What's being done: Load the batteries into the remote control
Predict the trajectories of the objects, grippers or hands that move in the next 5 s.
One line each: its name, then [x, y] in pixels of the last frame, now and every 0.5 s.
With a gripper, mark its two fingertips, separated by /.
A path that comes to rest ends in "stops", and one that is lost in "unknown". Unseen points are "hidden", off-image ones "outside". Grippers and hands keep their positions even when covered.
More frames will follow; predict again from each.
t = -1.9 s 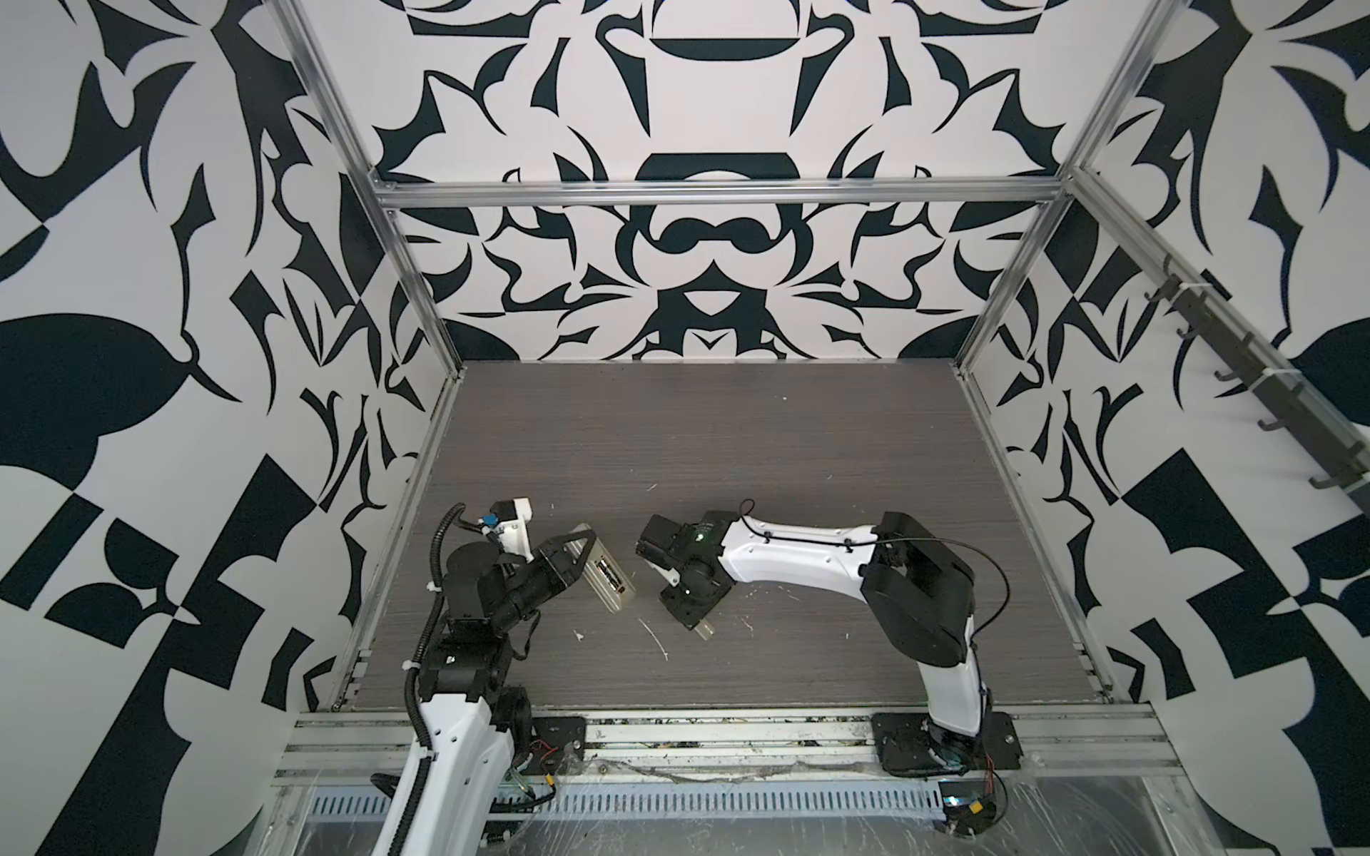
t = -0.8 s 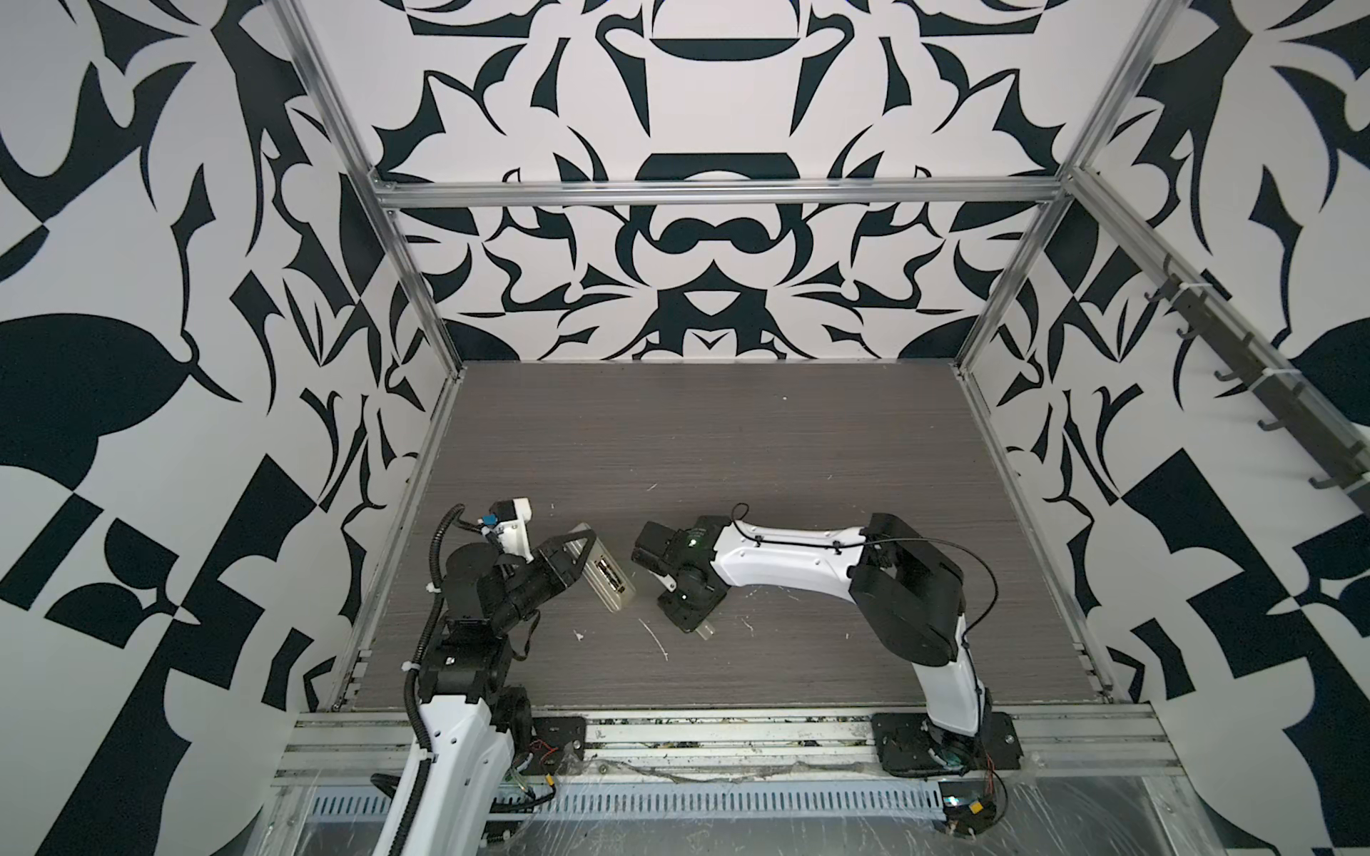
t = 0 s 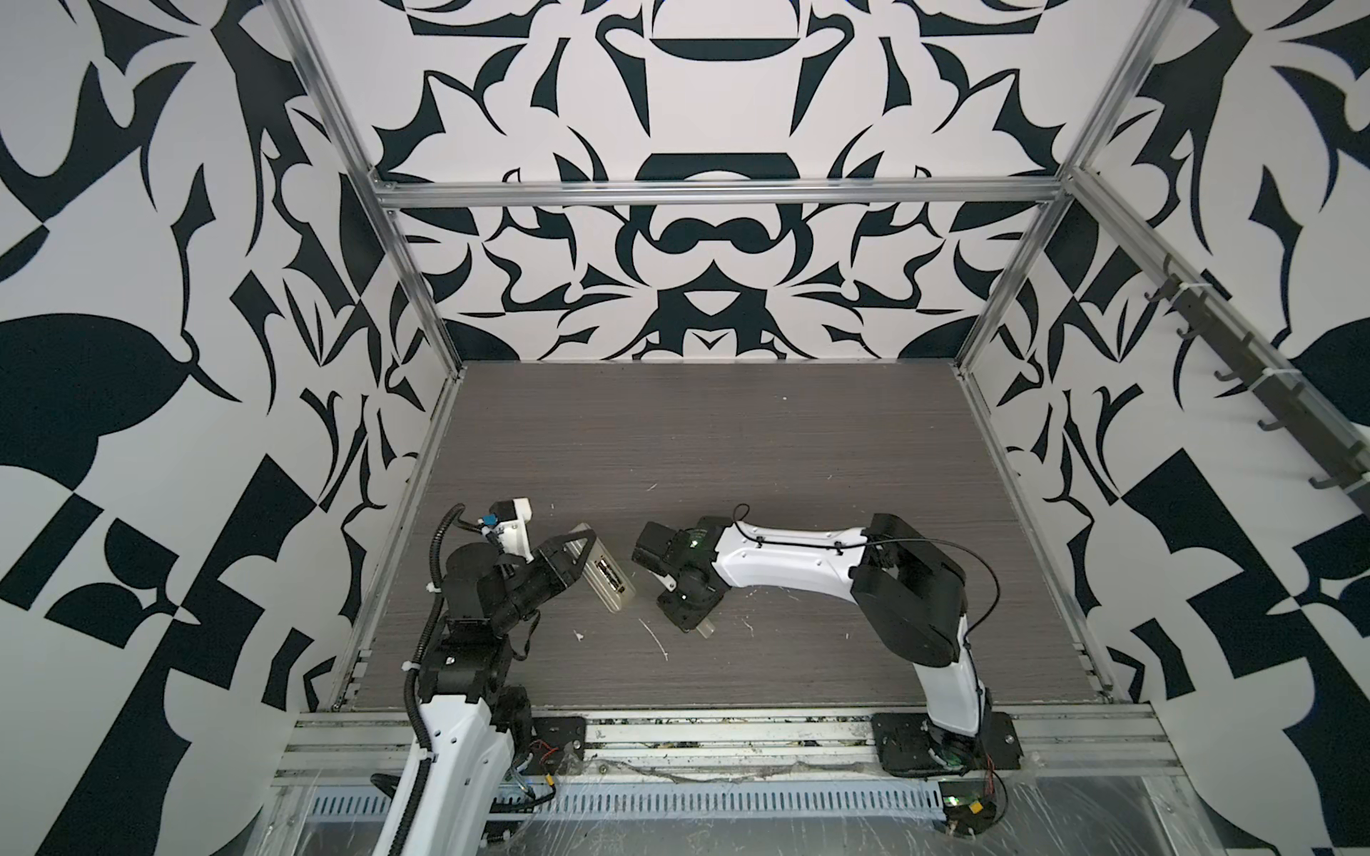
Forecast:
robot's right gripper: [684, 617]/[693, 607] [681, 612]/[690, 602] [683, 593]/[693, 584] [679, 583]/[689, 574] [678, 578]/[688, 568] [673, 579]/[683, 569] [667, 579]/[677, 569] [660, 569]/[670, 559] stops

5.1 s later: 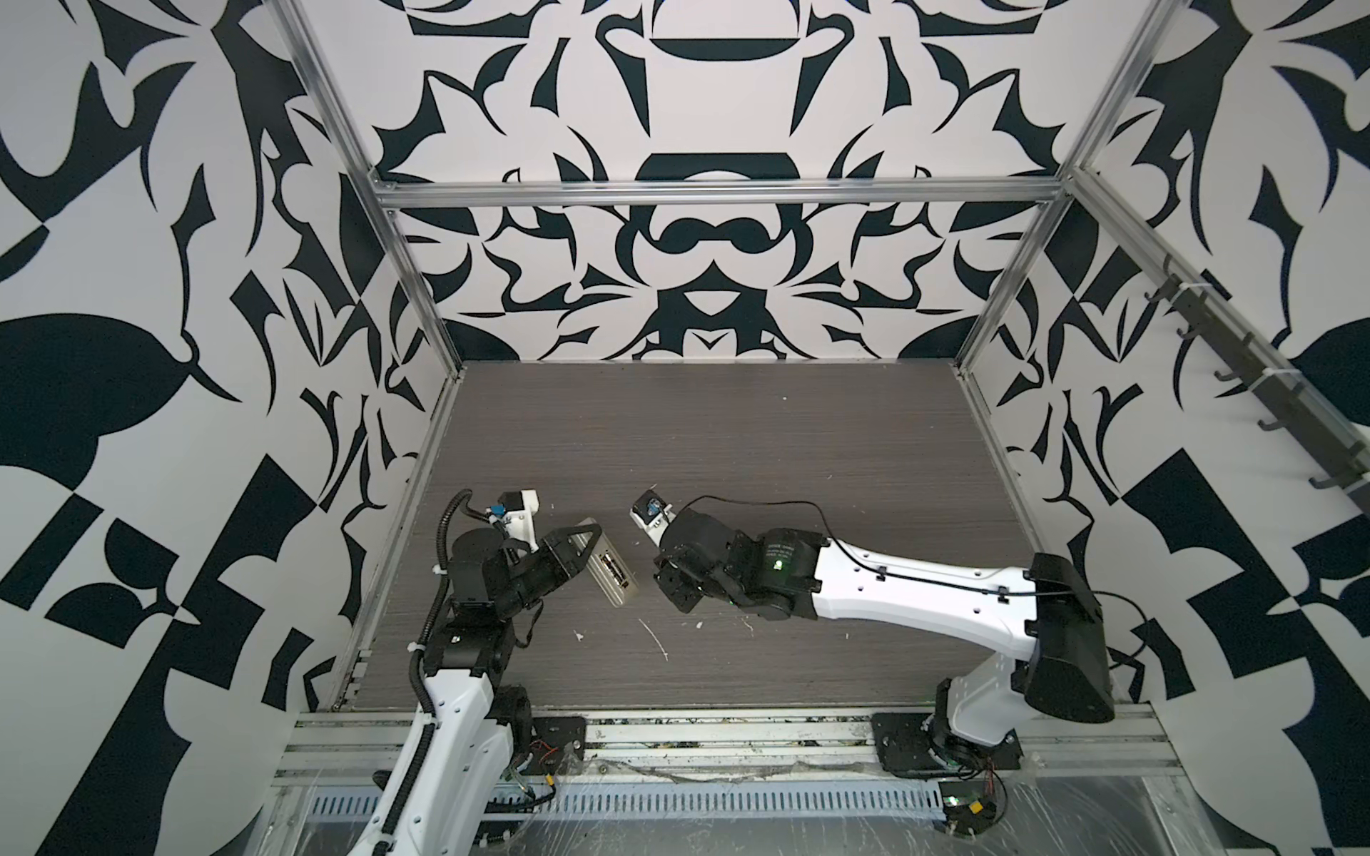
beige battery cover: hidden hidden [649, 566] [642, 562] hidden [732, 571] [730, 574] [728, 574] hidden hidden hidden
robot's right gripper: [657, 562]/[667, 552] [650, 561]/[659, 549] [635, 560]/[644, 549] [622, 556]/[632, 544] [684, 528]/[693, 519] [714, 559]/[723, 552] [708, 561]/[717, 553] [699, 566]/[716, 553] [683, 581]/[698, 568] [684, 596]/[698, 583] [702, 614]/[716, 601]

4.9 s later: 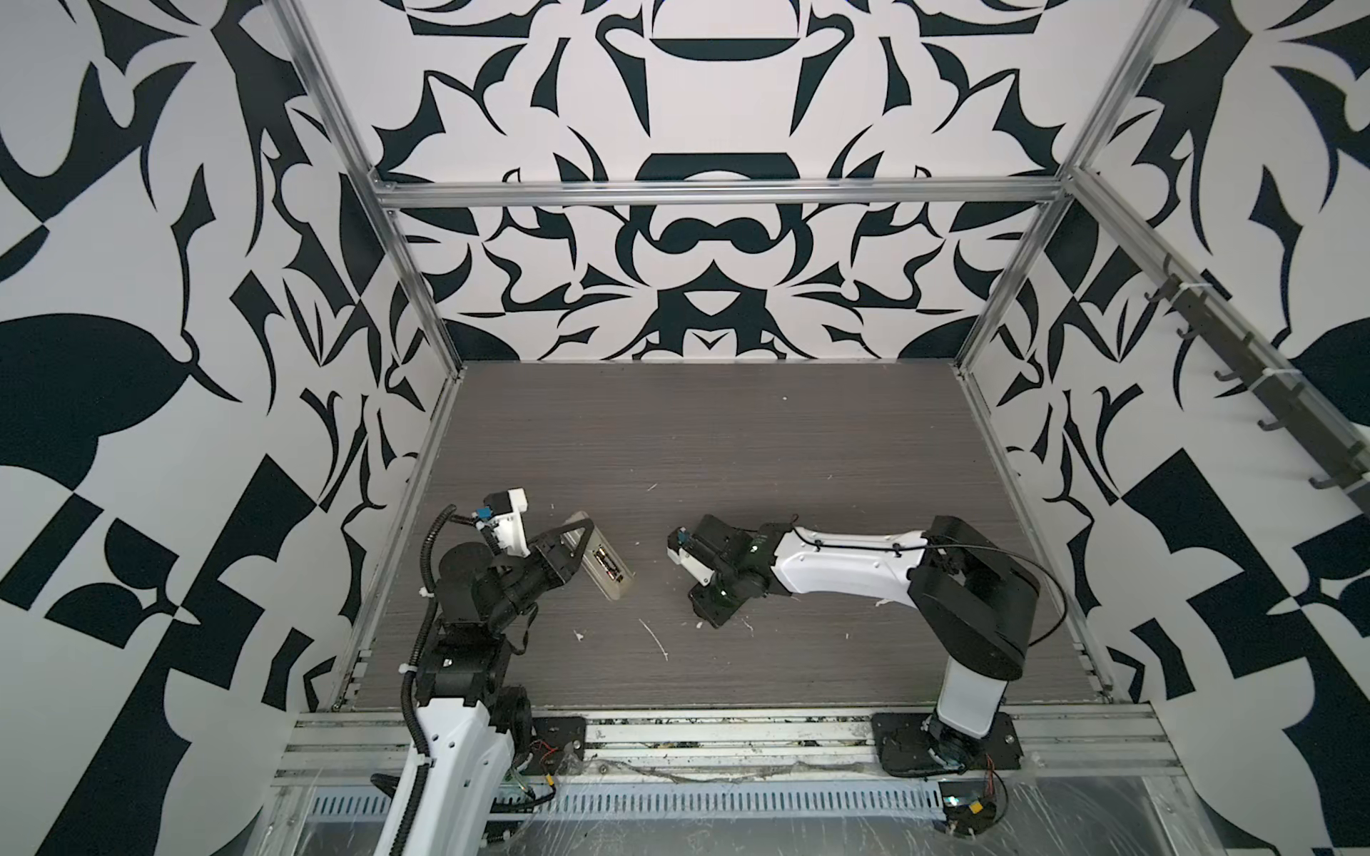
robot's right gripper: [698, 612]/[711, 599] [718, 617]/[732, 605] [725, 608]/[739, 595] [742, 608]/[765, 589] [739, 615]/[767, 593] [740, 617]/[763, 599] [743, 616]/[762, 601] stops

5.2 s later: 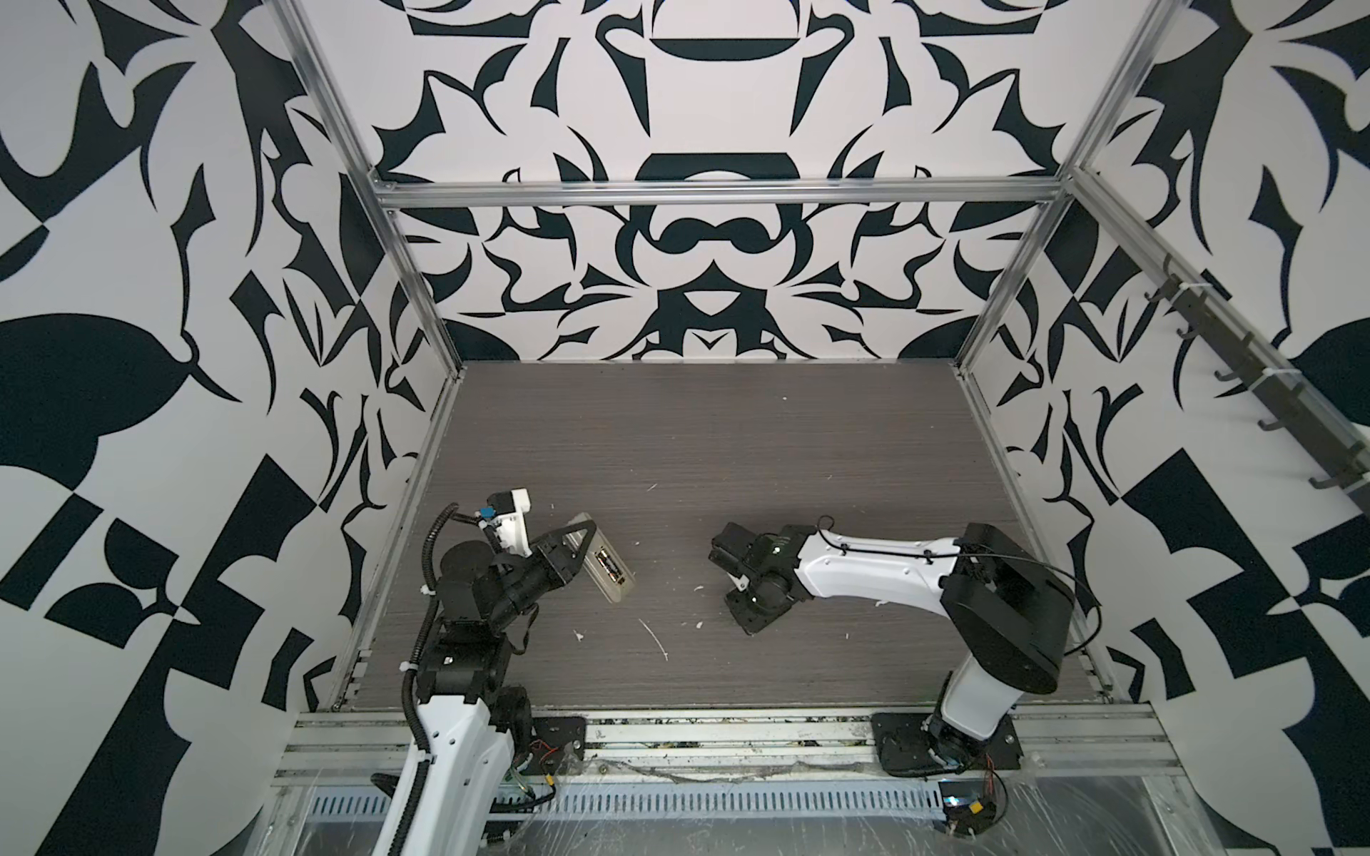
beige battery cover: hidden hidden [707, 555] [669, 548] [636, 549] [618, 555] [613, 556] stops
robot's right gripper: [748, 617]/[758, 610] [745, 599]/[754, 591] [710, 573]/[719, 564] [673, 568]/[681, 558] [644, 570]/[652, 560] [626, 578]/[634, 567] stops

